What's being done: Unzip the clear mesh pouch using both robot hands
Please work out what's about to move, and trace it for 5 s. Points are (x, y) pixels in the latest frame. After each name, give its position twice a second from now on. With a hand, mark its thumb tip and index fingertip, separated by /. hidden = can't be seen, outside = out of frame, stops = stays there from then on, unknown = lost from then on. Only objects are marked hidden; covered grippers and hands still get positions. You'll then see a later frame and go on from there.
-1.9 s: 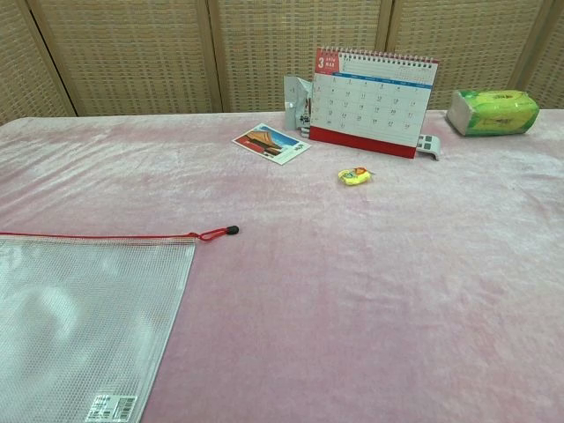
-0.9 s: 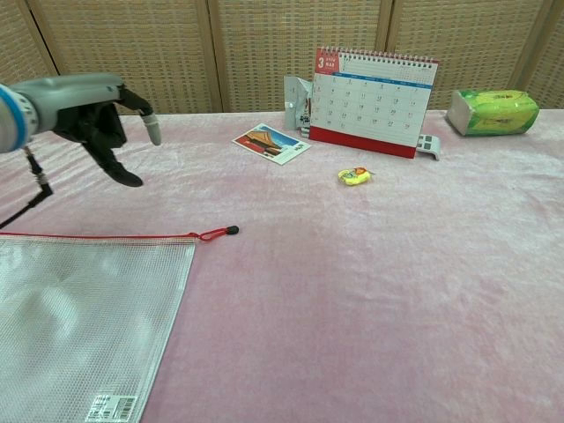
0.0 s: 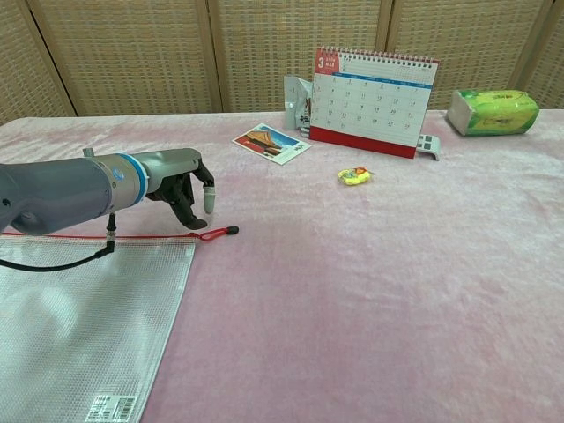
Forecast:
clear mesh pouch with red zipper: (48, 327) (48, 327) (48, 327) (48, 327) (48, 327) (115, 301) (175, 272) (227, 262) (258, 257) (272, 256) (273, 255)
left robot hand: (205, 225)/(209, 211) (220, 235)/(225, 226) (218, 235)/(222, 227) (217, 234)/(220, 227) (222, 227)/(222, 221) (257, 167)/(258, 160) (295, 106)/(297, 96) (344, 86)/(340, 76) (375, 79)/(370, 69) (388, 75)/(383, 65) (382, 72)/(376, 62)
right robot hand: outside outside outside outside outside outside (562, 182)/(535, 150) (458, 173)/(429, 147) (406, 163)/(395, 143) (379, 156)/(381, 140) (373, 151)/(380, 136)

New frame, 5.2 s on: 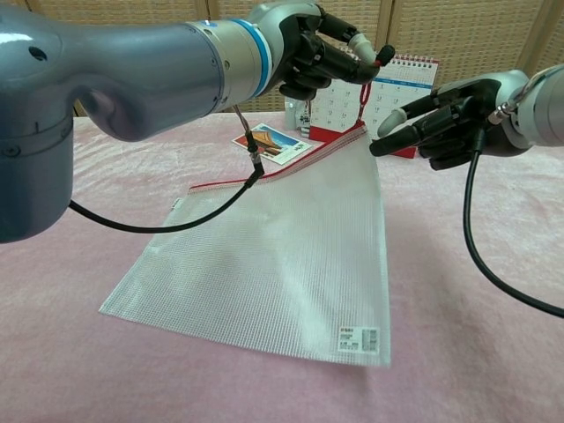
clear mesh pouch with red zipper: (272, 255) (277, 247) (279, 252) (287, 246) (293, 240) (305, 226) (317, 198) (337, 163) (353, 151) (332, 188) (319, 211)
left robot hand: (376, 71)/(371, 61) (380, 67)/(375, 56) (390, 76)/(385, 65) (390, 72)/(385, 63) (375, 70)/(368, 59) (328, 86)/(323, 76) (276, 82)/(274, 72) (202, 78)/(201, 68) (145, 80)/(145, 71) (115, 71)/(110, 31) outside
right robot hand: (372, 149)/(379, 134) (369, 151)/(377, 136) (361, 145)/(376, 129) (367, 140)/(378, 126) (368, 137)/(378, 124) (375, 114)/(387, 100) (391, 83)/(403, 71) (434, 48)/(447, 38) (473, 44)/(486, 35) (508, 73)/(505, 30) outside

